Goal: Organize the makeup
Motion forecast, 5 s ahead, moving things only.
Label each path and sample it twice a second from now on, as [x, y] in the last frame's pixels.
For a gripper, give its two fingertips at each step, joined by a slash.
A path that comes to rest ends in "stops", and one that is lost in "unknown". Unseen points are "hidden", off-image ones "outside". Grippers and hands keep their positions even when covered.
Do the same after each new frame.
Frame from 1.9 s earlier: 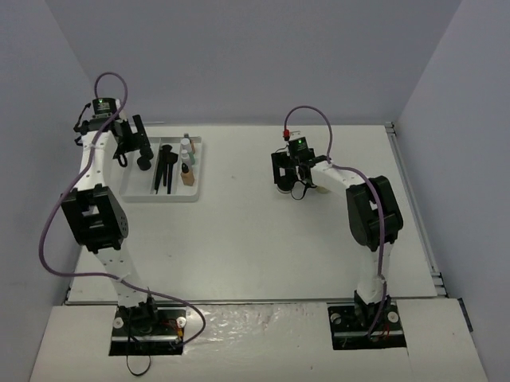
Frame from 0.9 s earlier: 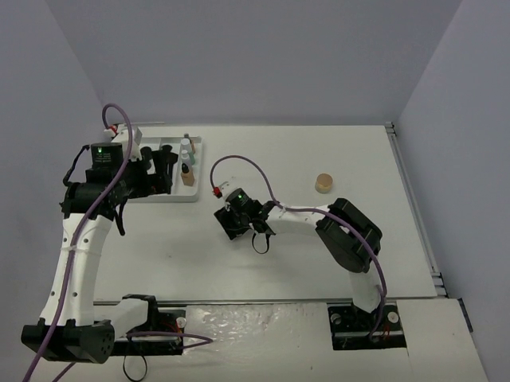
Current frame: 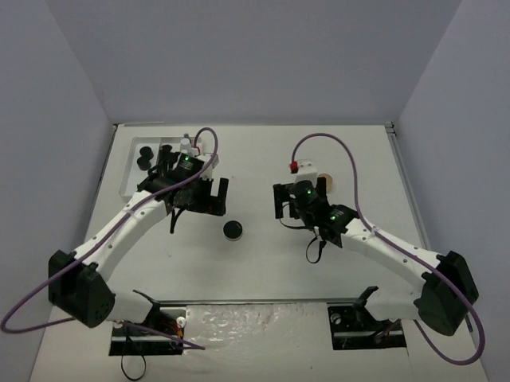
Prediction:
black-lidded powder jar: [233, 231] [233, 231] [229, 225] [196, 189] [143, 163] [142, 174] stops
robot's left gripper: [200, 207]/[226, 212] [226, 227]/[250, 235] [230, 229]/[244, 233] [196, 187]/[212, 188] [130, 163]/[145, 158] [138, 175]/[151, 171] [139, 171]/[152, 167] [138, 174]/[155, 168] [135, 171]/[155, 164] [105, 150]/[134, 140] [133, 169]/[163, 163]
robot's right gripper: [278, 204]/[306, 199] [315, 195]/[346, 199] [318, 196]/[348, 200] [315, 194]/[345, 196] [317, 189]/[346, 192] [322, 187]/[352, 191] [323, 188]/[352, 192] [320, 180]/[347, 185] [319, 176]/[345, 182] [312, 176]/[336, 181] [315, 183]/[327, 185]

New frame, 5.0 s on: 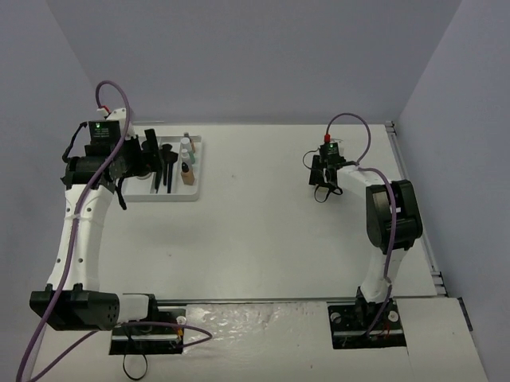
round beige jar: [324, 181] [252, 212] [236, 223] [235, 224] [236, 224] [230, 218] [222, 209] [208, 200] [160, 186] [138, 181] [138, 182]
robot's left gripper: [133, 169]/[163, 164] [140, 187]/[170, 183] [156, 199]/[185, 198] [178, 199]/[206, 202] [216, 211]/[241, 219] [229, 220]/[251, 229] [233, 221]/[245, 225] [201, 196]/[215, 198] [129, 176]/[142, 172] [133, 182]/[145, 179] [129, 184]/[148, 179]
robot's right gripper: [315, 183]/[327, 185] [252, 213]/[264, 207] [230, 229]/[240, 219] [237, 222]/[257, 202] [295, 199]/[325, 192] [305, 200]/[336, 196] [304, 200]/[335, 196] [302, 198]/[333, 194] [295, 196]/[325, 189] [294, 197]/[324, 190] [293, 188]/[323, 181]

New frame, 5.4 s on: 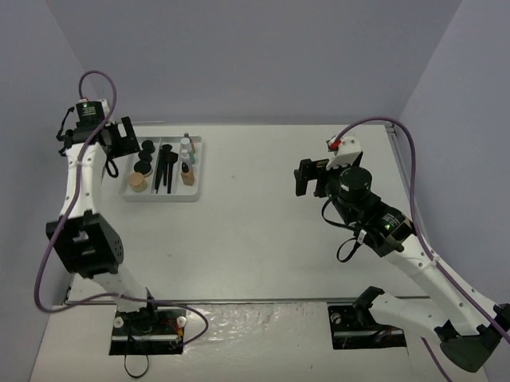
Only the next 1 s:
robot's left gripper: [108, 160]/[136, 151] [84, 186]/[121, 176] [101, 224]/[136, 216]
robot's right gripper: [297, 171]/[328, 165] [335, 167]/[371, 164] [351, 174]/[389, 174]

